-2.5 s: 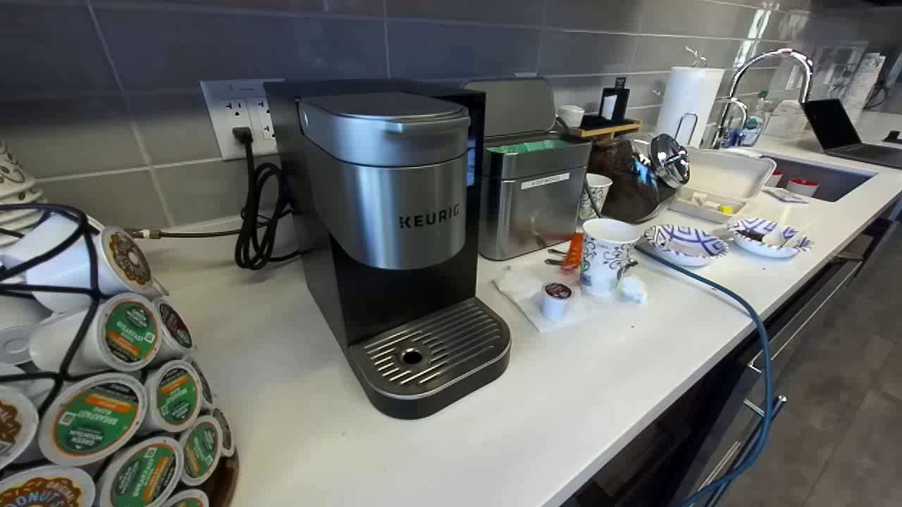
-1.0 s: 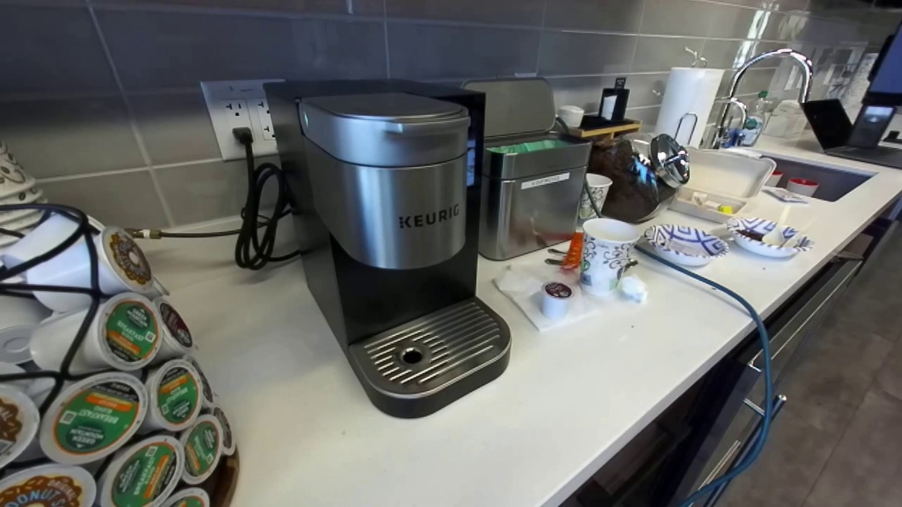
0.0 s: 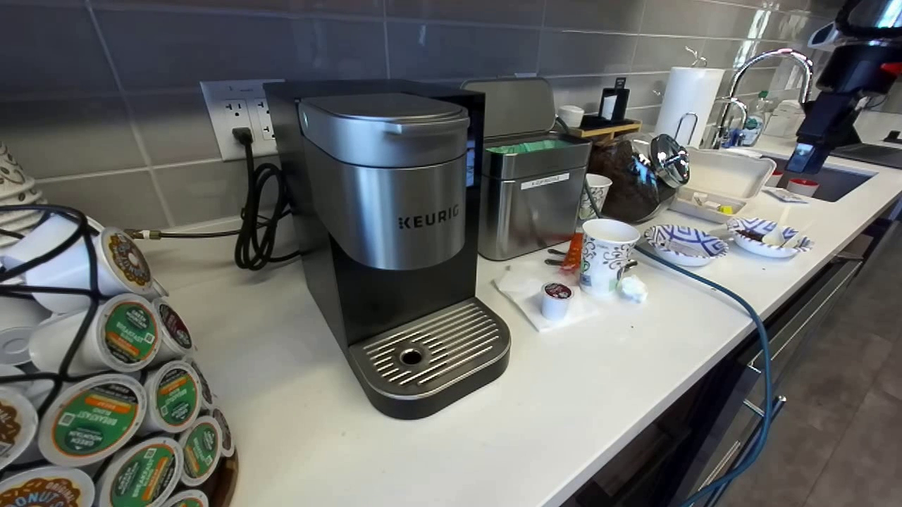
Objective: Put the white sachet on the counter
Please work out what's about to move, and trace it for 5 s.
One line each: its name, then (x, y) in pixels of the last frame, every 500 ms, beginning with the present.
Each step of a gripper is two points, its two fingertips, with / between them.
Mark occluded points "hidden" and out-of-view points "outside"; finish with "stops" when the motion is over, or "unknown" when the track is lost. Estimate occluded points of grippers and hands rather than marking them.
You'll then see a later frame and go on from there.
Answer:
gripper: (807, 173)/(794, 173) (715, 208)/(686, 213) (714, 222)/(677, 226) (713, 224)/(676, 229) (699, 237)/(665, 240) (692, 243)/(658, 246) (681, 247)/(660, 249) (669, 247)/(667, 247) (669, 240)/(669, 240) (679, 227)/(676, 228) (683, 238)/(661, 241)

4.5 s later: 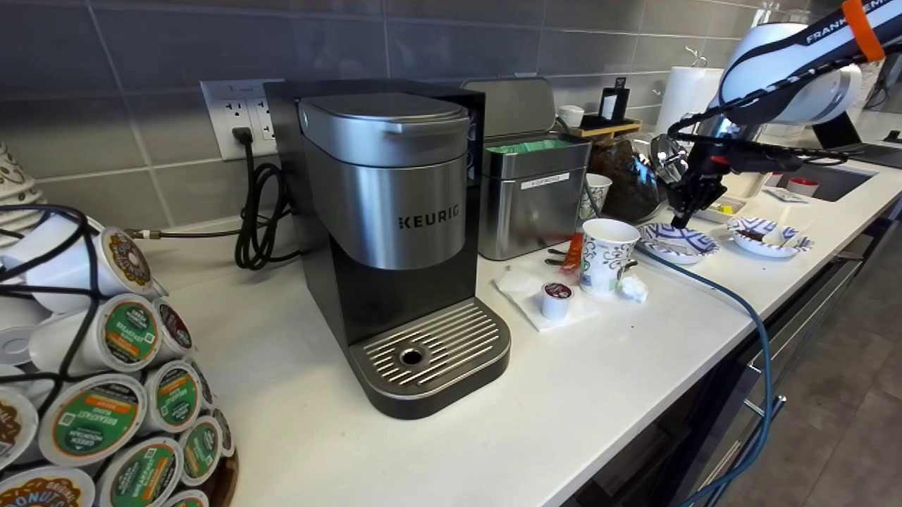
white sachet: (676, 248) (675, 248) (670, 246) (663, 243) (658, 241) (659, 237) (678, 218) (693, 209) (703, 210) (711, 213) (715, 220)
gripper: (679, 226)/(676, 226) (684, 238)/(663, 241) (674, 240)/(643, 245) (668, 240)/(639, 246) (653, 240)/(641, 242) (651, 237)/(650, 237) (669, 215)/(667, 215) (708, 208)/(707, 208) (715, 218)/(713, 217) (705, 205)/(703, 205) (700, 207)/(682, 204)

